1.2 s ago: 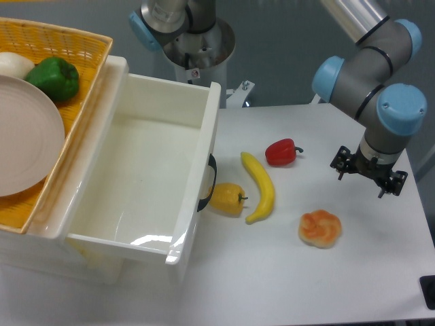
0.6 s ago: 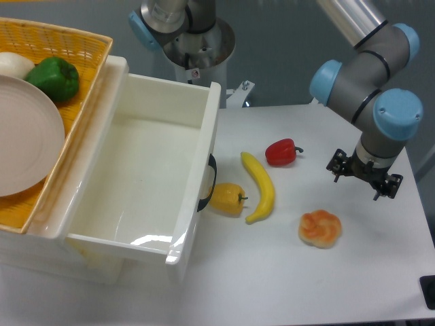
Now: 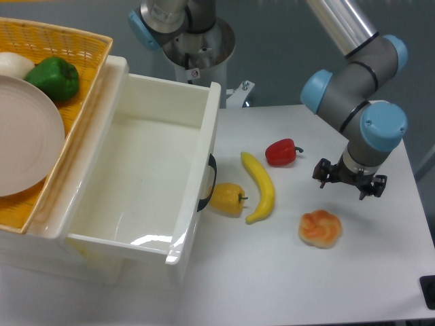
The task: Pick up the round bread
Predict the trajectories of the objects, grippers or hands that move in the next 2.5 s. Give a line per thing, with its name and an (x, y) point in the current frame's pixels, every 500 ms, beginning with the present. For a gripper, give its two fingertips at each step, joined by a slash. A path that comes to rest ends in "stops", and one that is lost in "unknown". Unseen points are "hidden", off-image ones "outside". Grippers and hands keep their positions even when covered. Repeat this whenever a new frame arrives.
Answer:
round bread roll: (320, 228) (320, 228) (320, 228) (320, 230) (333, 223) (346, 216)
gripper: (361, 195)/(325, 185) (351, 217)/(317, 206) (346, 222)/(314, 211) (329, 219)/(327, 218) (332, 216)/(332, 216) (352, 207)/(352, 207)

